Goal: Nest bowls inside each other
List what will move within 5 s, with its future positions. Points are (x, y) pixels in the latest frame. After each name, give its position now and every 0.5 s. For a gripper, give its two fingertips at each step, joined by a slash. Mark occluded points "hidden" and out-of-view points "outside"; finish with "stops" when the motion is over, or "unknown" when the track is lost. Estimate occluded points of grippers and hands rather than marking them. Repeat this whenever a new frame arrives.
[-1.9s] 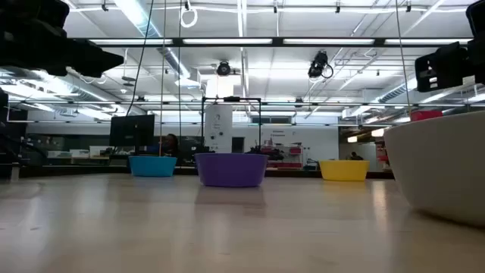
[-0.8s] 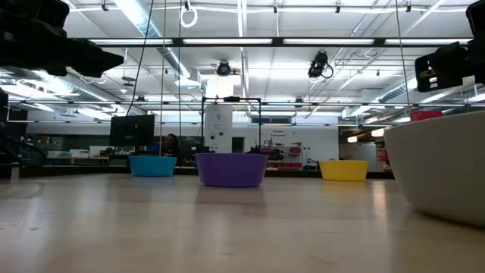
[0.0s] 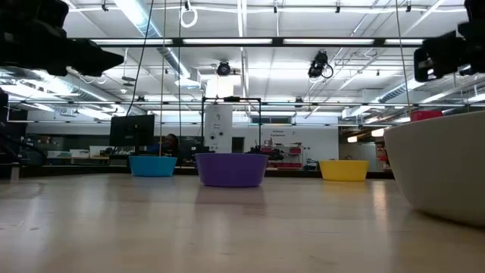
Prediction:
yellow bowl: (344, 171) (344, 171) (344, 171) (344, 171) (344, 171) (344, 171) (344, 171) (344, 166) (343, 143) (348, 98) (443, 84)
robot's left gripper: (124, 61)/(104, 54) (125, 54)/(106, 39) (131, 66)/(125, 54) (129, 77)/(128, 64) (129, 79)/(127, 70) (127, 87)/(126, 80) stops
robot's right gripper: (457, 29)/(422, 44) (417, 1)/(396, 16) (365, 79)/(364, 93) (362, 89)/(366, 97) (346, 125)/(346, 125) (338, 146)/(342, 141) (344, 154)/(348, 153) (342, 180)/(344, 178) (349, 174)/(349, 174) (340, 102)/(340, 102) (454, 71)/(454, 71)

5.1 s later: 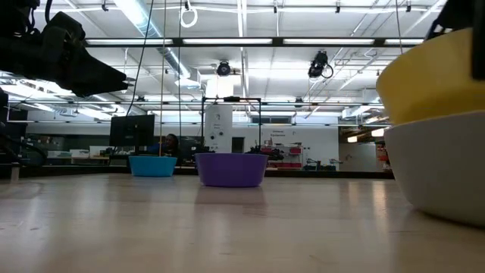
yellow bowl: (465, 85) (470, 49) hidden hidden hidden (455, 153) hidden hidden hidden hidden hidden
large white bowl: (482, 168) hidden (483, 165) (483, 165) (483, 163) (467, 167) (437, 169) stops
robot's left gripper: (127, 89)/(126, 81) (127, 89)/(126, 82) (127, 89)/(126, 82) (127, 89)/(126, 82) (127, 89)/(127, 82) (127, 89)/(127, 82) (127, 90)/(127, 82) (127, 90)/(127, 82) (127, 90)/(127, 82) (127, 96)/(128, 90) (128, 98)/(129, 91)
robot's right gripper: (482, 77)/(482, 77) outside outside outside outside (481, 166)/(481, 166) (436, 168)/(427, 166) (375, 109)/(365, 109) (236, 99)/(240, 102) (241, 153)/(242, 155) (244, 167)/(244, 165)

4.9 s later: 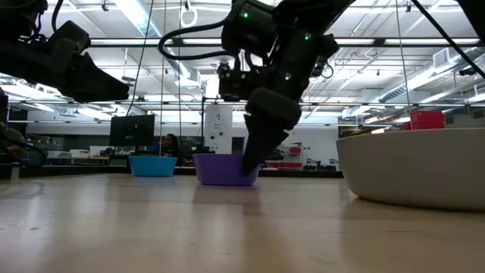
purple bowl: (227, 169) (227, 169) (227, 169) (255, 150) (301, 118) (360, 88) (435, 85) (447, 136) hidden hidden hidden
robot's left gripper: (128, 98)/(129, 91) (128, 98)/(129, 91) (128, 98)/(129, 91) (128, 98)/(129, 91) (127, 99)/(129, 92) (128, 105)/(129, 99) (128, 105)/(129, 99) (128, 105)/(128, 98) (128, 105)/(128, 98) (128, 106)/(128, 98) (135, 111)/(140, 109)
robot's right gripper: (246, 176)/(245, 174) (239, 157)/(240, 154) (237, 164)/(238, 163) (236, 169)/(236, 169) (264, 124)/(264, 124) (357, 89)/(357, 89) (417, 71)/(417, 71) (433, 127)/(433, 127) (402, 130)/(396, 127) (257, 70)/(265, 67) (227, 80)/(234, 79)

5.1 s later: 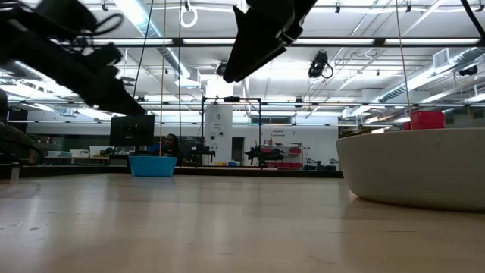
blue bowl: (153, 166) (153, 166) (153, 166) (153, 166) (153, 166) (153, 166) (158, 166) (166, 162) (174, 157) (183, 152) (183, 149)
robot's left gripper: (140, 115)/(146, 114) (164, 137)/(172, 134) (161, 154)/(169, 153) (156, 157)/(164, 157) (157, 157)/(162, 157) (157, 160)/(163, 160) (166, 167)/(168, 168) (187, 162)/(187, 162) (190, 160)/(190, 160) (191, 150)/(191, 150) (191, 146)/(191, 146)
robot's right gripper: (228, 82)/(235, 80) (261, 93)/(263, 90) (276, 93)/(276, 90) (275, 92)/(276, 89) (275, 92)/(276, 89) (276, 91)/(277, 88) (279, 92)/(279, 89) (291, 23)/(291, 23) outside (406, 43)/(405, 44) (406, 51)/(404, 53)

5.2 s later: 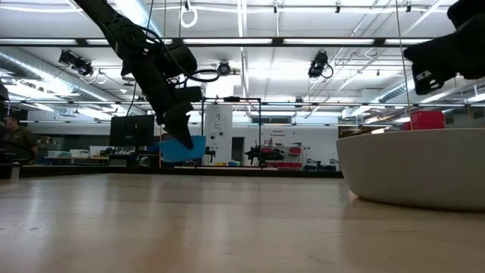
blue bowl: (183, 149) (228, 105) (273, 62) (324, 40) (385, 52) (436, 74) (443, 130) (440, 143) (430, 152) (423, 159) (423, 159)
large white bowl: (439, 168) (439, 168) (439, 168) (439, 168) (439, 168) (439, 168) (438, 168) (434, 168) (428, 168) (423, 168) (423, 168)
robot's left gripper: (191, 147)/(191, 147) (202, 141)/(202, 141) (249, 39)/(249, 39) (342, 48)/(342, 48) (412, 74)/(412, 74) (429, 69)/(429, 69) (427, 132)/(427, 132) (415, 141)/(411, 142) (414, 105)/(402, 97) (231, 139)/(199, 120) (158, 94)/(124, 73)
robot's right gripper: (407, 50)/(404, 52) (389, 82)/(389, 83) (389, 83)/(389, 84) (389, 82)/(389, 83) (389, 83)/(389, 84) (389, 79)/(389, 80) stops

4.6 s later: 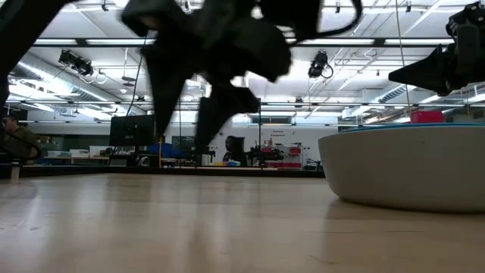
blue bowl: (423, 159) (423, 159) (423, 159) (423, 159) (423, 159) (423, 159) (423, 159) (423, 159) (408, 147) (375, 156) hidden
red bowl: hidden hidden hidden hidden hidden (109, 65) (256, 60) (404, 55) (385, 121) (361, 125) (350, 132)
large white bowl: (423, 168) (423, 168) (423, 168) (423, 168) (423, 168) (423, 168) (423, 168) (423, 168) (410, 156) (376, 167) (363, 167)
robot's left gripper: (195, 149)/(159, 132) (131, 84)/(95, 58) (5, 106)/outside outside outside (204, 74)/(204, 74) (318, 47)/(318, 47) (402, 62)/(402, 62) (382, 124)/(382, 124) (360, 137)/(360, 136) (338, 151)/(334, 147)

